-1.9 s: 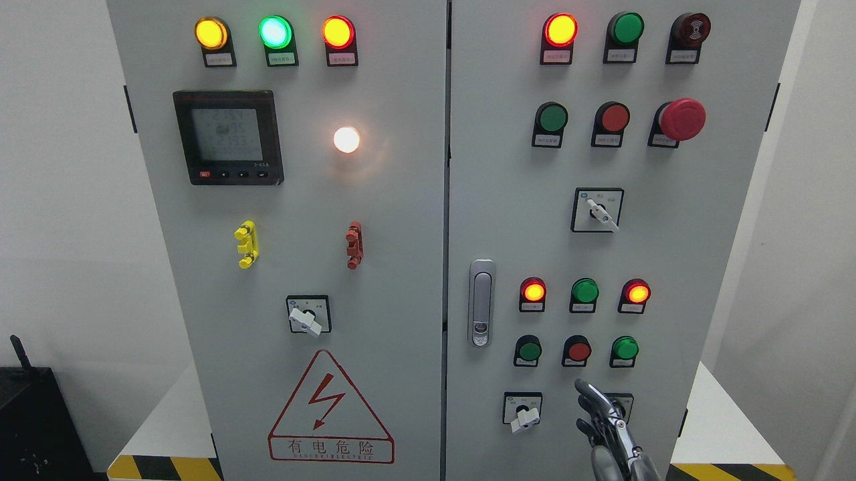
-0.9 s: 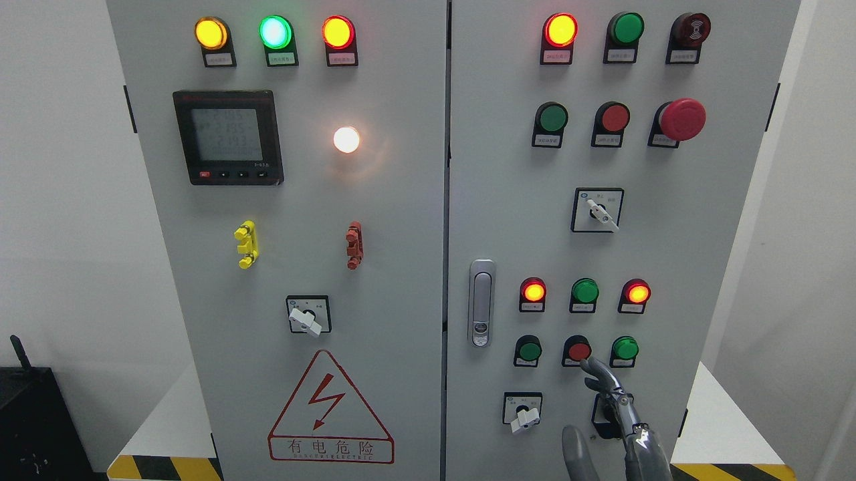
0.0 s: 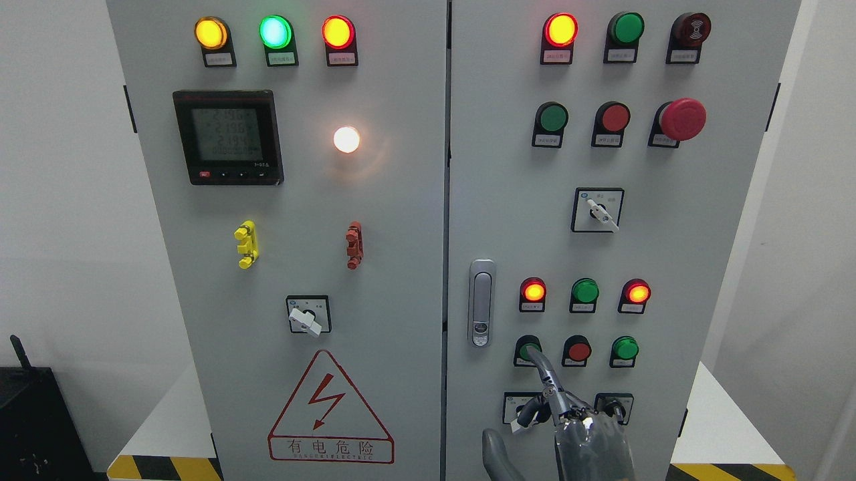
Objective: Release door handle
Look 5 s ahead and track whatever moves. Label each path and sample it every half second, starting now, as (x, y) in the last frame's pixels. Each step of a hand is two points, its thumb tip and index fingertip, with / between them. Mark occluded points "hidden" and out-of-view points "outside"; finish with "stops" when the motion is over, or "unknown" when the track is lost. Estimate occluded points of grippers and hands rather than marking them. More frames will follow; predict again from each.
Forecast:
robot hand: (490, 432)/(526, 349) (459, 421)/(491, 338) (461, 413)/(494, 334) (458, 407)/(486, 328) (455, 404)/(483, 326) (453, 402)/(481, 327) stops

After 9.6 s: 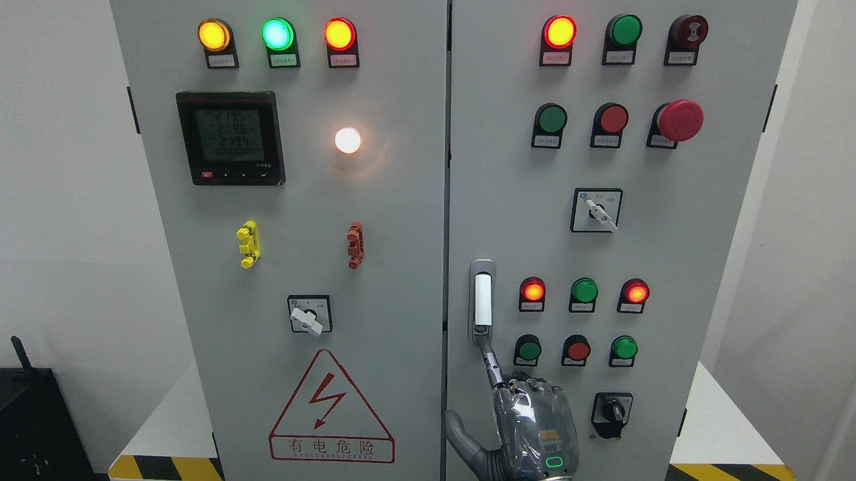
robot hand: (449, 413)/(479, 337) (449, 413)/(479, 337) (449, 410)/(479, 335) (452, 404)/(480, 334) (454, 397)/(480, 333) (457, 394)/(482, 338) (459, 395)/(483, 342) (456, 396)/(488, 363) (458, 389)/(498, 373) (463, 374)/(509, 377) (465, 359)/(512, 364)

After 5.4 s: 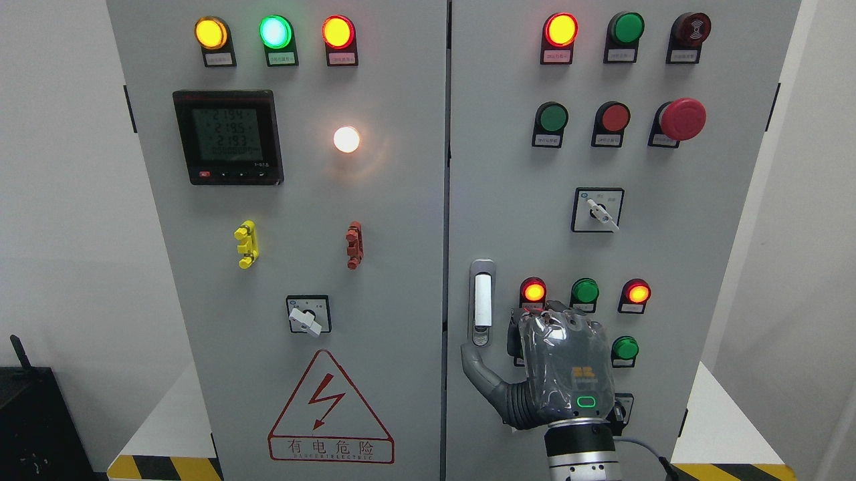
robot hand: (467, 346)/(514, 354) (457, 337)/(504, 343) (460, 331)/(505, 339) (463, 326)/(505, 334) (467, 325)/(508, 333) (472, 324)/(511, 333) (477, 321)/(516, 332) (481, 320)/(520, 331) (485, 319)/(524, 330) (491, 318)/(527, 329) (497, 317)/(531, 328)

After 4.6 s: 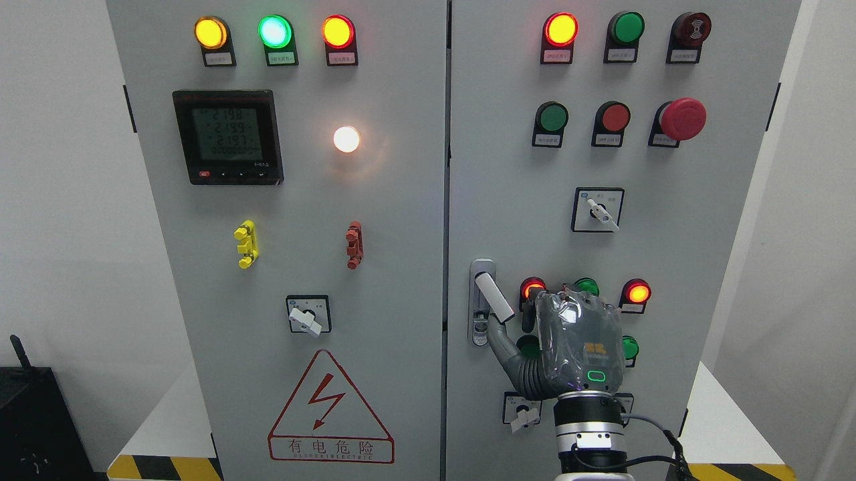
robot hand: (492, 318)/(528, 329) (499, 317)/(532, 327) (502, 315)/(535, 326) (503, 314)/(536, 325) (504, 312)/(537, 323) (506, 310)/(539, 320) (509, 307)/(541, 318) stops

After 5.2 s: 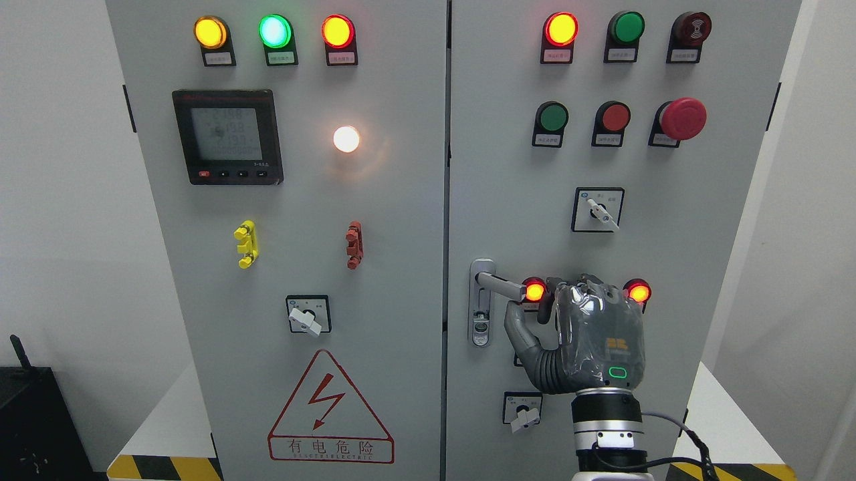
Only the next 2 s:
robot hand: (512, 306)/(543, 321) (510, 339)/(539, 353) (520, 365)/(546, 358) (545, 375)/(569, 327) (578, 373)/(614, 293)

